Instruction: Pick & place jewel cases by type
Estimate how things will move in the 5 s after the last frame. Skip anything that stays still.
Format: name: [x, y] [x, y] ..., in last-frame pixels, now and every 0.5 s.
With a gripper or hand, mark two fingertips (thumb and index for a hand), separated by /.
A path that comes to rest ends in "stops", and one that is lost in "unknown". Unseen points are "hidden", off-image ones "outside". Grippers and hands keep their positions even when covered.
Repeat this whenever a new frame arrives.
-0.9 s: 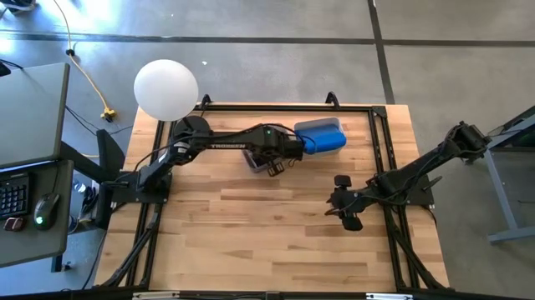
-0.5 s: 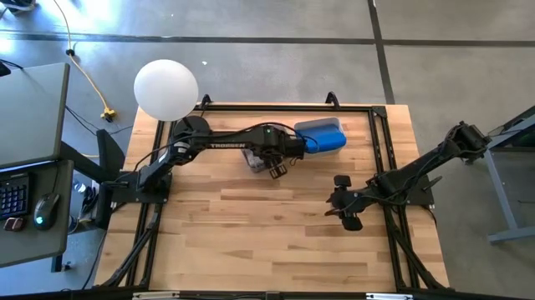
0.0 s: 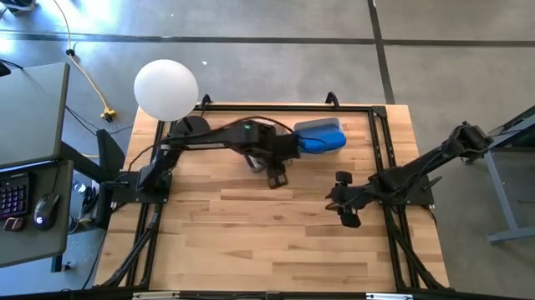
robot's left gripper: [278, 157]/[280, 166] [233, 142]/[236, 152] [211, 165]/[213, 173] [207, 166]/[207, 174] [210, 175]/[208, 184] stops
robot's right gripper: [327, 210]/[326, 200] [344, 182]/[344, 171] [354, 175]/[353, 164] [357, 171]/[356, 160] [350, 176]/[348, 165] [337, 186]/[336, 176] stops

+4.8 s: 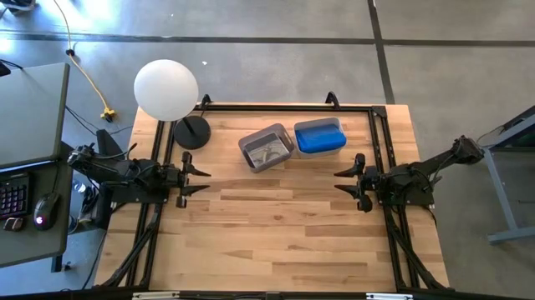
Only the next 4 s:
human hand: outside outside outside outside outside [7, 234]/[15, 225] [21, 223]/[31, 211] [33, 213]/[44, 200] [33, 213]/[44, 200]

